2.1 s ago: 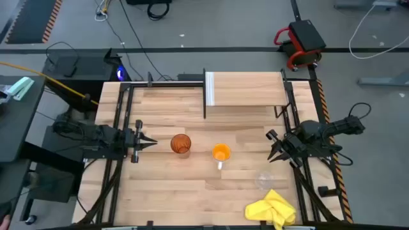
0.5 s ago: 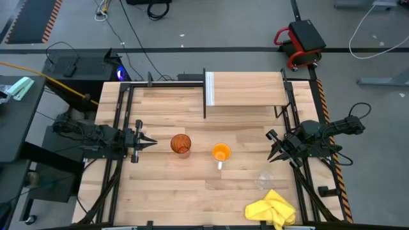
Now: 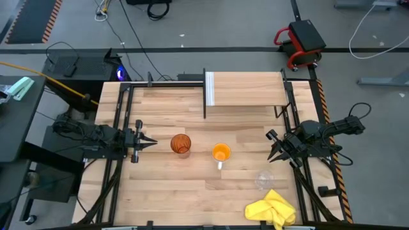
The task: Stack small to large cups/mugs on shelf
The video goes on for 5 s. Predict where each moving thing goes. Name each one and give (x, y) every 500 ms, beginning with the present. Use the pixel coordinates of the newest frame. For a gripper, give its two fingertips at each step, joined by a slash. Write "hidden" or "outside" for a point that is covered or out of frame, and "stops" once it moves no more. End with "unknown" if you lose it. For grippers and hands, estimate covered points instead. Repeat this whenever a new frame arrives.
robot's left gripper: (158, 142)/(158, 144) (153, 136)/(153, 138) (149, 132)/(149, 133) (143, 127)/(143, 130) (162, 141)/(161, 145) (168, 157)/(167, 160) (170, 153)/(171, 154) (168, 151)/(169, 152) (169, 154)/(169, 155) (170, 156)/(170, 157) (170, 159)/(170, 160)
robot's right gripper: (270, 162)/(268, 160) (281, 155)/(279, 153) (289, 143)/(288, 140) (289, 130)/(288, 127) (266, 152)/(263, 149) (253, 166)/(252, 164) (246, 172)/(246, 170) (239, 163)/(240, 162) (233, 158)/(233, 156) (225, 154)/(225, 152) (232, 151)/(232, 149)

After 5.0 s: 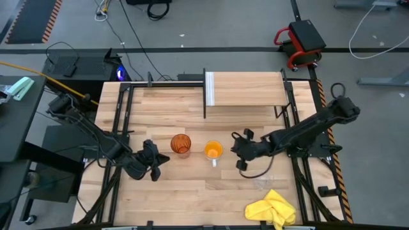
clear plastic cup: (263, 181) (263, 181) (263, 181) (263, 181) (263, 181) (259, 180) (256, 178) (247, 176) (239, 176) (235, 180) (230, 187)
robot's left gripper: (170, 159)/(170, 160) (170, 165)/(170, 166) (170, 164)/(170, 165) (170, 164)/(170, 165) (170, 164)/(170, 165) (170, 163)/(171, 165) (170, 163)/(171, 165) (170, 163)/(171, 164) (174, 166)/(174, 167) (178, 170)/(178, 172) (177, 172)/(178, 173)
robot's right gripper: (232, 151)/(232, 149) (256, 161)/(257, 160) (263, 165)/(263, 165) (267, 163)/(267, 163) (276, 171)/(277, 171) (271, 182)/(271, 182) (262, 180)/(262, 180) (253, 173)/(253, 173) (245, 174)/(245, 174) (239, 177)/(239, 177) (233, 182)/(233, 182)

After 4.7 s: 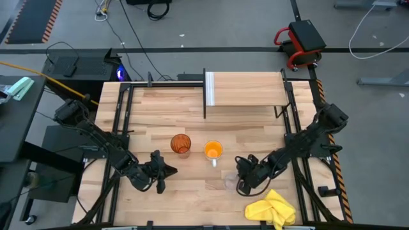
clear plastic cup: (233, 182) (229, 190) (223, 190) (217, 190) (216, 190) (215, 190) stops
robot's left gripper: (178, 170)/(178, 172) (176, 174)/(177, 176) (177, 176)/(177, 179) (183, 176)/(183, 179) (189, 184)/(189, 187) (198, 198)/(197, 202) (201, 196)/(200, 200) (202, 193)/(202, 198) (204, 190)/(203, 193) (200, 180)/(201, 183) (202, 175)/(203, 179)
robot's right gripper: (236, 177)/(236, 177) (236, 188)/(236, 188) (234, 190)/(234, 190) (226, 185)/(226, 185) (229, 190)/(229, 190) (226, 191)/(226, 191) (220, 187)/(220, 187) (222, 187)/(222, 186) (222, 185)/(222, 184) (222, 183)/(222, 182) (224, 179)/(224, 178)

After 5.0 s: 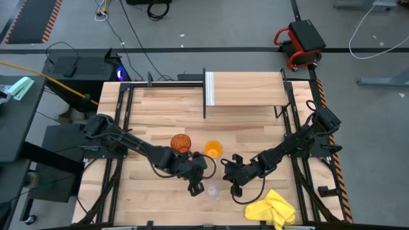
clear plastic cup: (212, 190) (212, 190) (212, 190) (210, 190) (204, 191) (204, 192) (202, 192) (201, 192) (204, 170) (207, 135) (211, 106)
robot's left gripper: (202, 175)/(203, 179) (204, 181)/(205, 185) (204, 181)/(205, 185) (204, 181)/(205, 185) (199, 181)/(201, 184) (199, 181)/(200, 184) (198, 181)/(198, 182) (198, 182)/(198, 183) (200, 160)/(200, 161) (204, 119)/(204, 119) (208, 92)/(208, 92)
robot's right gripper: (224, 179)/(224, 178) (225, 183)/(225, 182) (222, 189)/(222, 189) (219, 193)/(218, 193) (211, 194)/(211, 193) (212, 193)/(212, 193) (212, 193)/(212, 193) (215, 194)/(215, 194) (221, 189)/(221, 189) (221, 183)/(221, 183) (219, 178)/(219, 178)

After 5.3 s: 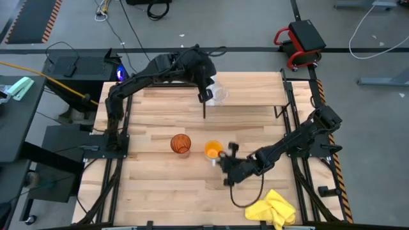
robot's left gripper: (213, 82)/(213, 82) (211, 80)/(211, 80) (213, 77)/(213, 77) (214, 78)/(214, 78) (214, 80)/(214, 80) (215, 79)/(215, 80) (215, 79)/(216, 80) (216, 77)/(217, 79) (205, 70)/(207, 73) (200, 87)/(202, 89) (207, 87)/(208, 89)
robot's right gripper: (217, 161)/(217, 161) (233, 104)/(233, 104) (232, 90)/(232, 90) (227, 90)/(227, 90) (223, 93)/(223, 93) (224, 93)/(224, 93) (224, 92)/(224, 92) (224, 93)/(224, 93) (225, 92)/(225, 92) (228, 93)/(228, 93) (224, 98)/(224, 98)

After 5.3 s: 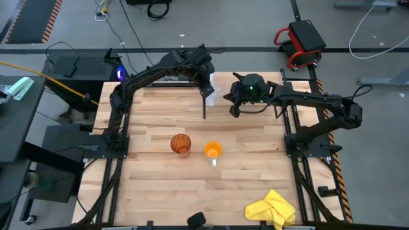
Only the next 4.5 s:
robot's left gripper: (209, 85)/(210, 87) (211, 85)/(212, 87) (198, 87)/(199, 89) (192, 99)/(193, 101) (195, 124)/(196, 126) (202, 143)/(202, 146) (206, 152)/(207, 156) (199, 168)/(200, 172) (192, 186)/(193, 189) (189, 181)/(190, 183)
robot's right gripper: (223, 97)/(223, 97) (225, 97)/(225, 97) (232, 97)/(232, 97) (242, 115)/(242, 114) (251, 136)/(251, 136) (249, 151)/(250, 151) (243, 164)/(244, 163) (237, 174)/(237, 172) (224, 168)/(225, 165) (215, 169)/(216, 165)

